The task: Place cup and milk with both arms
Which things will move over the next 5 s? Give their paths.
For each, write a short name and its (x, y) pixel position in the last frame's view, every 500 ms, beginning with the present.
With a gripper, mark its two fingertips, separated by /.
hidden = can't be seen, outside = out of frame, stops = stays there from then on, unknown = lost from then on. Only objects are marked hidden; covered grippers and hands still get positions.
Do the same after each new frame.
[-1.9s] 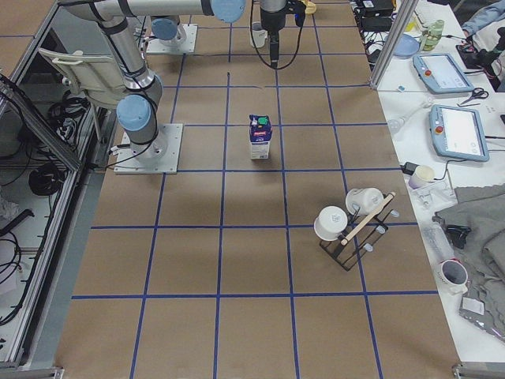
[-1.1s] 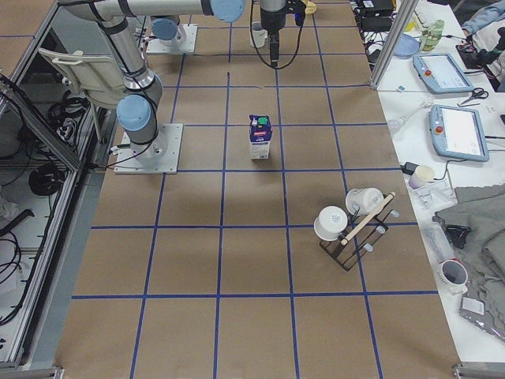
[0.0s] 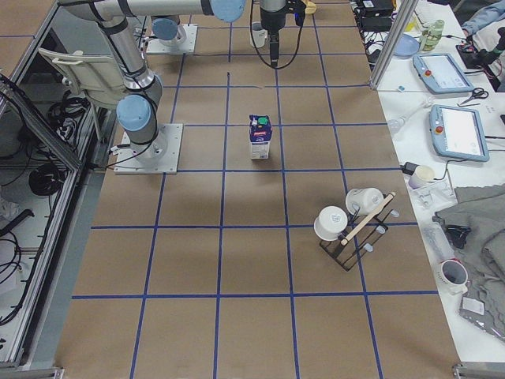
white cup: (258, 36) (258, 36) (258, 36) (258, 36) (258, 36) (258, 36) (258, 36) (261, 36) (262, 36) hidden (304, 37)
robot's left gripper: outside outside outside (259, 1)/(264, 10) (254, 15)/(259, 24) (254, 20)/(259, 29) (255, 23)/(260, 31) (257, 30)/(258, 31) (266, 24)/(267, 24) (285, 17)/(286, 17) (296, 30)/(297, 30)
robot's right gripper: (273, 50)/(274, 66) (276, 51)/(277, 67) (277, 61)/(278, 77) (279, 66)/(280, 81) (285, 57)/(286, 73) (290, 51)/(292, 67) (291, 48)/(293, 64) stops

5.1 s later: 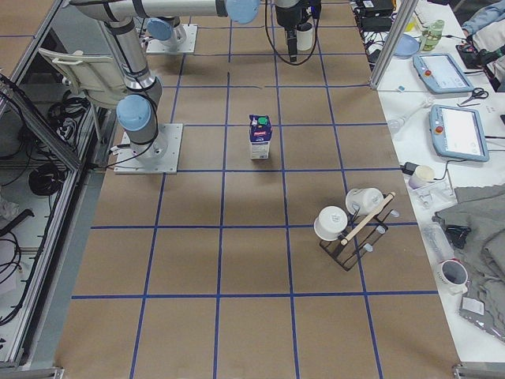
white cup: (304, 37) (308, 57) (310, 72) (308, 75) stops
robot's left gripper: (299, 35)/(300, 35) (304, 55)/(305, 56) (303, 68)/(303, 68) (301, 70)/(302, 70) (298, 70)/(300, 71) (296, 64)/(306, 69) (299, 34)/(310, 41) (296, 2)/(303, 12) outside outside outside
robot's right gripper: (292, 45)/(294, 62) (291, 45)/(293, 62) (291, 46)/(293, 62) (292, 47)/(293, 64) (292, 58)/(294, 75) (282, 85)/(286, 102) (273, 102)/(278, 120) (263, 110)/(269, 128) (260, 114)/(265, 131) (260, 122)/(263, 132) (263, 121)/(265, 128)

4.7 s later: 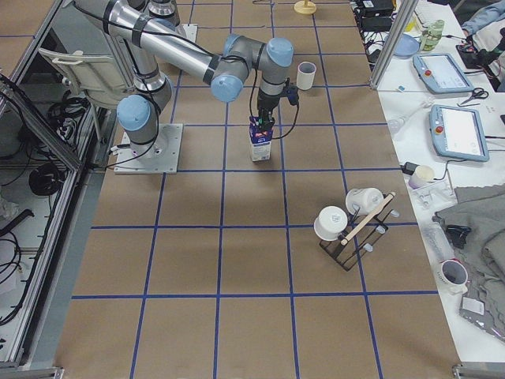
blue and white milk carton: (260, 139) (272, 130) (287, 114) (302, 97) (312, 88) (313, 89) stops
robot's right gripper: (260, 123)/(263, 131) (271, 113)/(272, 120) (296, 74)/(297, 81) (309, 56)/(310, 63) (314, 58)/(316, 65) (314, 56)/(315, 65) (303, 46)/(305, 56) (281, 46)/(284, 56) (275, 49)/(280, 65) stops

